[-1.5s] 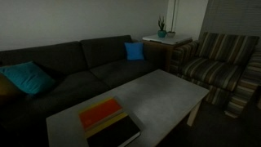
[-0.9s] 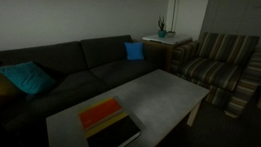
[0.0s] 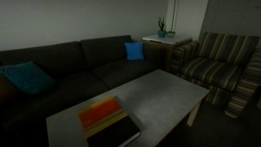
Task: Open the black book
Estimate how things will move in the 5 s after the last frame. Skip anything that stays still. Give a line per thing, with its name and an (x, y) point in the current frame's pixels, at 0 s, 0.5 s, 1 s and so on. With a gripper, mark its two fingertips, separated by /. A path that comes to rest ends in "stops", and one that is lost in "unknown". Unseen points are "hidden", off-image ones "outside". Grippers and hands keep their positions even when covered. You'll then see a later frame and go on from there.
gripper: outside outside outside outside outside (43, 21)/(31, 19) (44, 14)/(31, 13) (60, 43)/(46, 39) (74, 69)/(60, 62) (75, 71)/(61, 64) (111, 94)/(94, 87)

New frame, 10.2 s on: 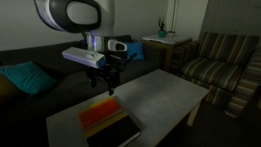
gripper: (112, 93)/(96, 87) (112, 93)/(96, 87) (112, 93)/(96, 87) (112, 93)/(95, 87) (115, 93)/(98, 88) (125, 101)/(110, 94) (125, 100)/(109, 94) (125, 100)/(110, 94) (129, 105)/(115, 99) (139, 114)/(125, 107) (142, 121)/(129, 113)

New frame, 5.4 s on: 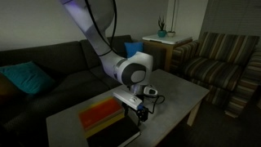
black book with yellow spine: (111, 132) (111, 132) (111, 132) (111, 132) (110, 132) (110, 132) (108, 131) (105, 127) (103, 123) stops
gripper: (139, 124)/(127, 116) (142, 143)/(130, 131) outside/(138, 141) outside/(136, 142) (135, 142)/(134, 141) (132, 138)/(132, 138) (126, 130)/(126, 130) (117, 123)/(117, 123) (109, 115)/(109, 115) (100, 110)/(100, 110) (105, 116)/(105, 116)

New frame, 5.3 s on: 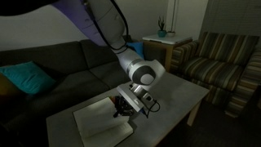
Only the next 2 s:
gripper: (115, 117)/(115, 117) (129, 110)/(129, 110) (136, 102)/(136, 102) (140, 101)/(134, 100) (141, 102)/(129, 100)

